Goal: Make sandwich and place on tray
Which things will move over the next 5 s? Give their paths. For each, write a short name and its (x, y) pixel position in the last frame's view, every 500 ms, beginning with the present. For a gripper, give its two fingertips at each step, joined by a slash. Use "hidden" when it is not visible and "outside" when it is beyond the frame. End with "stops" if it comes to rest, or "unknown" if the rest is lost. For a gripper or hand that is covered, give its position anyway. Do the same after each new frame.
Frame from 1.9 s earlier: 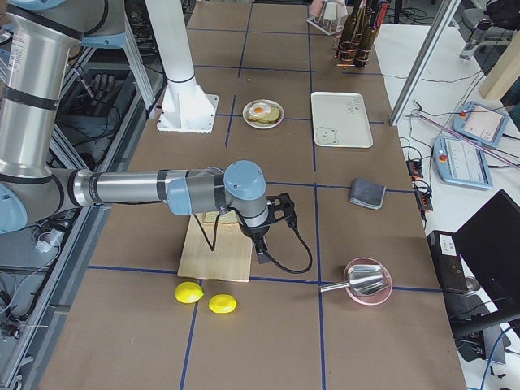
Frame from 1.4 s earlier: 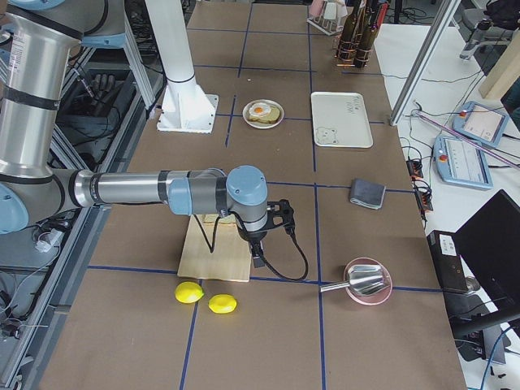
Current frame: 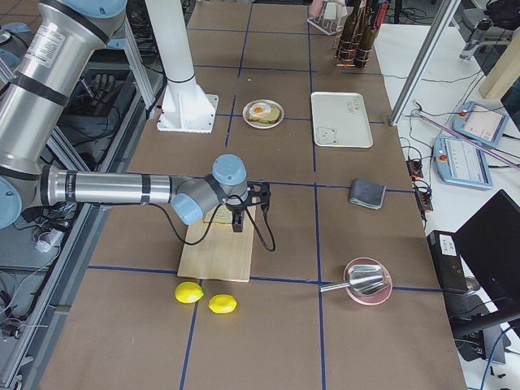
plain bread slice: (220, 215) (220, 215) (220, 215) (220, 215) (228, 195) (240, 164) (252, 134) (258, 121) (261, 116) (263, 112) (265, 112)
robot's right gripper: (241, 203)/(240, 227) (231, 203)/(229, 223) (226, 213)/(223, 233) (225, 217)/(223, 228) (225, 215)/(224, 220) (231, 193)/(230, 198) (244, 148)/(244, 150) (253, 110)/(253, 112) (258, 106)/(257, 109) (263, 111)/(262, 113) (264, 112)/(263, 116)

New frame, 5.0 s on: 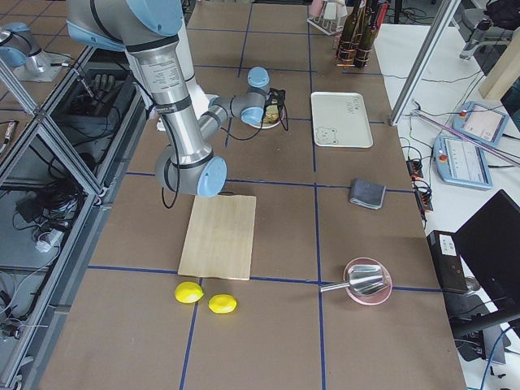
robot's left gripper: outside outside/(284, 0) (282, 31)/(281, 31) (268, 67)/(269, 67) (258, 91)/(259, 93) (257, 98)/(258, 100) (258, 101)/(259, 102) (259, 102)/(259, 103) (259, 104)/(259, 105) (266, 101)/(267, 101) (290, 97)/(291, 97)
robot's right gripper: (264, 112)/(263, 115) (270, 101)/(267, 116) (279, 109)/(274, 127) (282, 126)/(279, 146) stops

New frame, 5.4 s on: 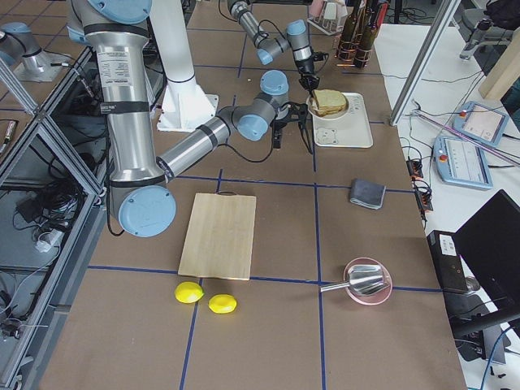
plain bread slice: (330, 98) (336, 102) (342, 105) (347, 107) stops
round white plate: (328, 106) (334, 109) (340, 112) (344, 115) stops
bread slice with fried egg: (328, 105) (334, 108) (340, 111) (344, 114) stops
robot's left gripper: (314, 98)/(315, 98) (327, 104)/(328, 104) (326, 105)/(329, 105) (316, 90)/(320, 91) (300, 61)/(301, 63) (291, 23)/(289, 26) outside/(284, 2) outside outside outside outside
robot's right gripper: (281, 126)/(278, 146) (280, 126)/(278, 146) (280, 126)/(278, 146) (285, 130)/(283, 150) (295, 152)/(296, 175) (287, 185)/(291, 209) (280, 203)/(285, 229) (286, 197)/(290, 223) stops

